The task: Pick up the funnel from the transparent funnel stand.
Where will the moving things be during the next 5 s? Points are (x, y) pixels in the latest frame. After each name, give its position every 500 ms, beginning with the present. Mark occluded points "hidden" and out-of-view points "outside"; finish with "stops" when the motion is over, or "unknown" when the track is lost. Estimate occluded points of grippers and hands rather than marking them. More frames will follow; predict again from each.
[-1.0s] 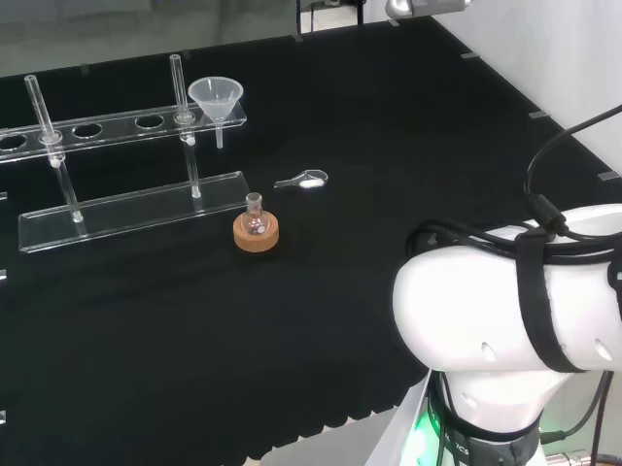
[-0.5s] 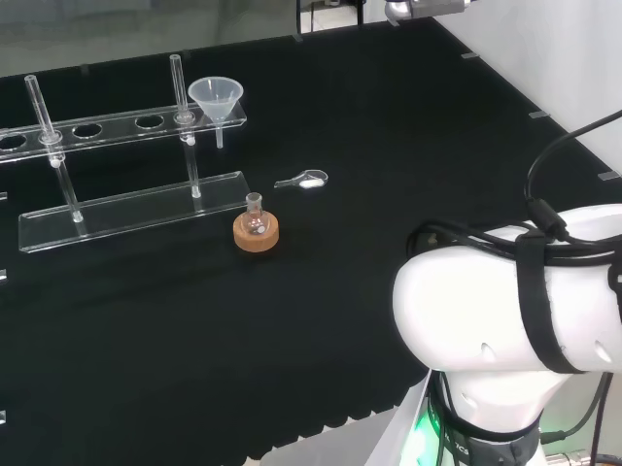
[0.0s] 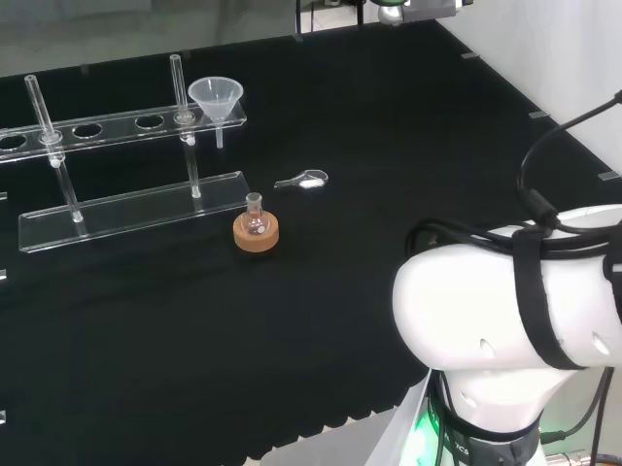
robot's hand: outside outside outside outside (237, 5) (210, 37) (198, 70) (198, 78) (197, 91) (206, 94) (218, 95)

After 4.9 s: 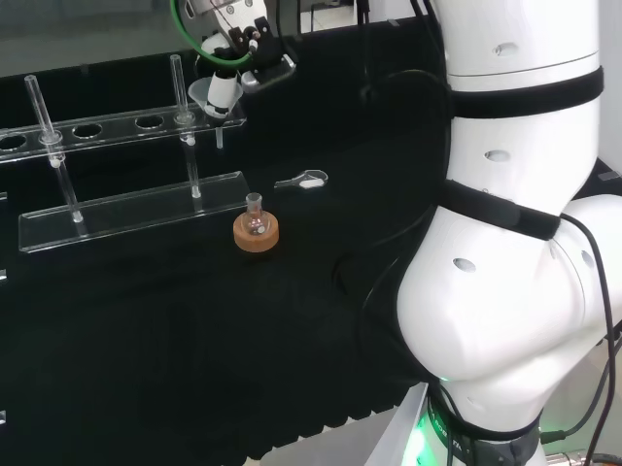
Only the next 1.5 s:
translucent plastic funnel: (217, 103) (216, 104) (215, 92) (212, 70)
robot's hand: (210, 94) (219, 98) (224, 89) (215, 67)

